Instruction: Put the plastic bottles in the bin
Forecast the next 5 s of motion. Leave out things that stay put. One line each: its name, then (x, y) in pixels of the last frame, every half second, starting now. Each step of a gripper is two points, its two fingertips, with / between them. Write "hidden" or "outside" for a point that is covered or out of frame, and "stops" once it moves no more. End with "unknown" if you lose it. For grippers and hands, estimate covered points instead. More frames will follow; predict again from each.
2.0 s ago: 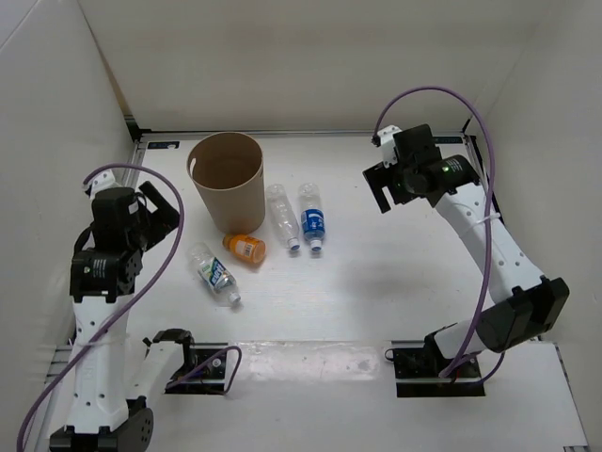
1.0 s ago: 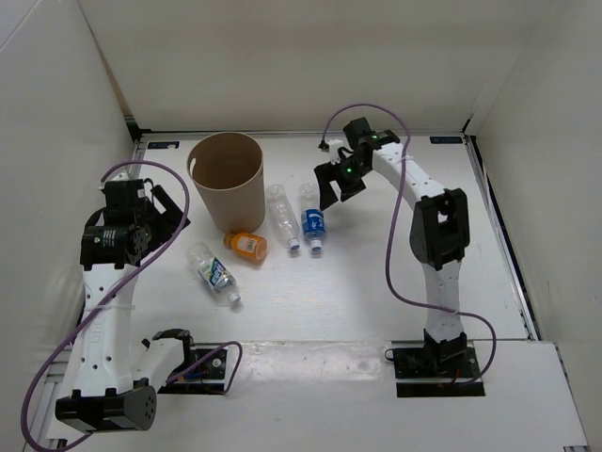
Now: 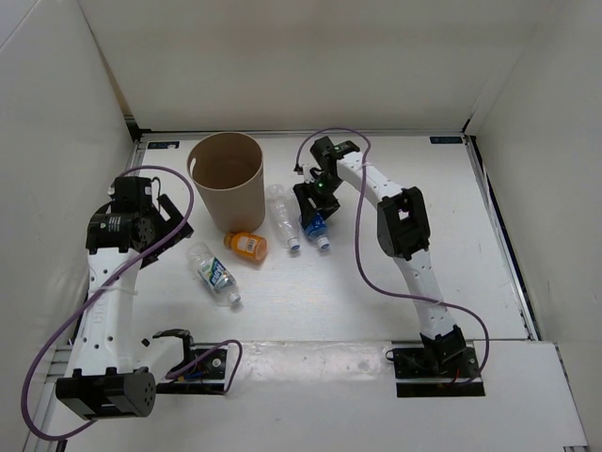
clear bottle with blue label: (312, 218) (307, 148) (245, 93) (228, 125) (223, 160) (223, 180) (223, 182) (223, 183) (223, 183) (223, 183) hidden
clear bottle with green and blue label: (214, 273) (214, 273) (214, 273) (214, 273) (214, 273) (214, 273) (214, 273) (213, 273) (162, 199) (195, 142) (219, 169)
robot's left gripper: (157, 256)/(187, 235) (158, 250)/(187, 229) (167, 248)/(194, 226) (174, 249)/(201, 229) (178, 250)/(204, 231) (184, 257)/(207, 235) (195, 276)/(214, 251) (200, 278)/(214, 257) (139, 194)/(160, 173) (170, 130)/(194, 115) (182, 131)/(214, 117)
robot's right gripper: (305, 227)/(320, 223) (311, 146)/(328, 140) (236, 129)/(245, 107) (221, 161)/(229, 142) (222, 155)/(236, 133) (234, 131)/(253, 111) (266, 125)/(288, 106) (299, 131)/(323, 120) (303, 134)/(327, 124) (299, 139)/(323, 129) (309, 146)/(335, 136)

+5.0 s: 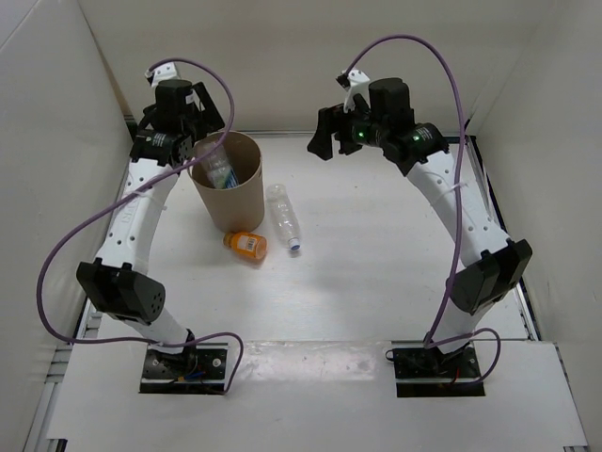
clear bottle with green and blue label: (219, 169) (220, 183) (220, 184) (220, 184) (220, 184) (220, 184) (220, 184) (220, 184) (218, 184) (212, 185) (208, 184)
clear unlabelled bottle: (283, 217) (283, 217) (283, 217) (282, 217) (280, 218) (275, 218) (274, 218) (273, 219) (269, 226) stops
small orange bottle: (245, 247) (245, 247) (245, 247) (245, 247) (245, 247) (245, 247) (245, 247) (245, 247) (237, 254) (220, 259) (202, 259)
robot's left gripper: (182, 131)/(214, 117) (148, 199)/(180, 180) (143, 252)/(173, 229) (140, 264)/(169, 238) (140, 264)/(170, 239) (142, 264)/(171, 239) (140, 264)/(170, 239) (144, 264)/(173, 238) (144, 263)/(175, 240) (146, 263)/(178, 243) (156, 267)/(184, 245)
robot's right gripper: (309, 146)/(335, 136) (313, 177)/(333, 173) (282, 195)/(299, 192) (283, 211)/(297, 210) (282, 221)/(293, 221) (277, 225)/(289, 226) (277, 215)/(290, 220) (275, 212)/(288, 219) (262, 222)/(276, 230) (269, 226)/(273, 228) (287, 201)/(302, 208)

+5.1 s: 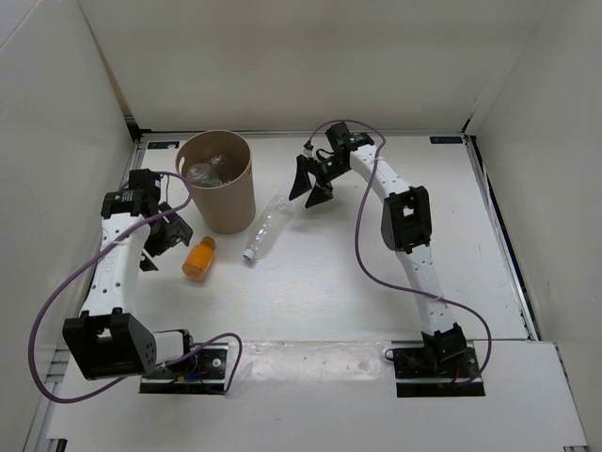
small orange bottle: (198, 259) (183, 251) (174, 234) (171, 218) (176, 206) (178, 197) (171, 196) (147, 147) (223, 125) (226, 168) (225, 184)
robot's left gripper: (157, 267)/(185, 245) (152, 272)/(181, 250) (143, 261)/(161, 235) (164, 213)/(170, 186) (171, 215)/(174, 192) (181, 213)/(183, 191) (170, 215)/(175, 197) (135, 156)/(142, 130) (208, 121)/(229, 107) (196, 141)/(227, 129) (162, 160)/(195, 142)
robot's right gripper: (289, 200)/(304, 207) (273, 205)/(289, 215) (281, 198)/(299, 206) (324, 179)/(342, 189) (344, 177)/(361, 190) (352, 177)/(368, 191) (344, 178)/(362, 190) (345, 175)/(367, 179) (351, 179)/(373, 183) (345, 173)/(368, 177) (280, 156)/(304, 163)

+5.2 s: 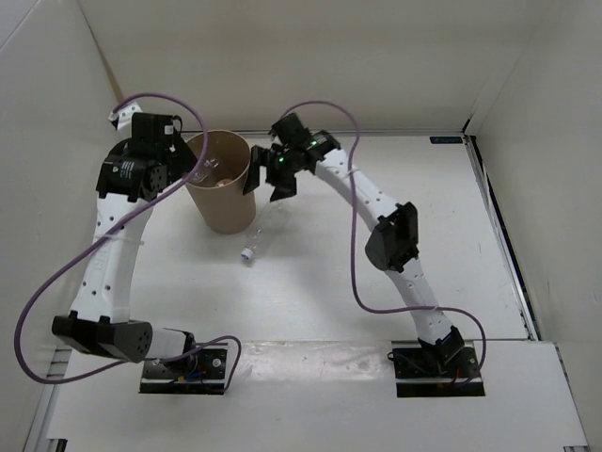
clear unlabelled bottle: (265, 227) (265, 227) (265, 227) (265, 228) (262, 229) (297, 184) (308, 135) (268, 101) (233, 135) (222, 155) (218, 158)
robot's left gripper: (154, 182)/(186, 162) (152, 211)/(183, 190) (154, 216)/(186, 195) (158, 225)/(189, 204) (165, 218)/(196, 200) (163, 218)/(194, 200) (162, 225)/(190, 203) (161, 235)/(189, 213) (159, 241)/(189, 220) (151, 245)/(180, 223) (154, 241)/(181, 219)
robot's right gripper: (246, 192)/(271, 198) (251, 202)/(277, 209) (261, 202)/(286, 216) (263, 211)/(285, 228) (257, 221)/(271, 232) (281, 203)/(293, 212) (306, 99)/(319, 104) (252, 102)/(259, 92) (220, 126)/(227, 108) (226, 130)/(243, 110) (328, 131)/(352, 130)

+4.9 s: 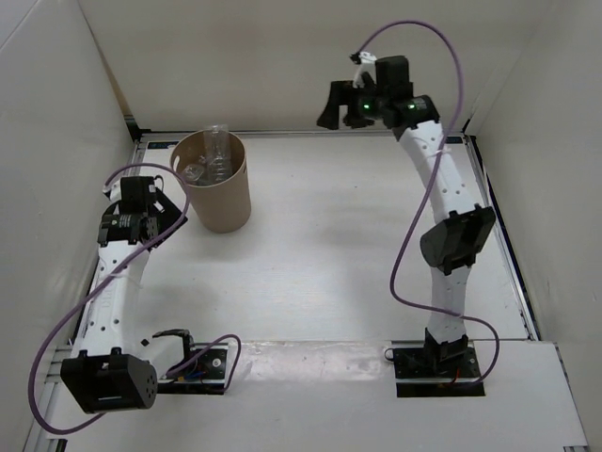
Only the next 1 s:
robot's left gripper: (151, 245)/(178, 223) (180, 213)/(206, 200) (173, 212)/(204, 207)
robot's right gripper: (317, 124)/(341, 121) (383, 184)/(409, 190) (389, 236)/(419, 236)

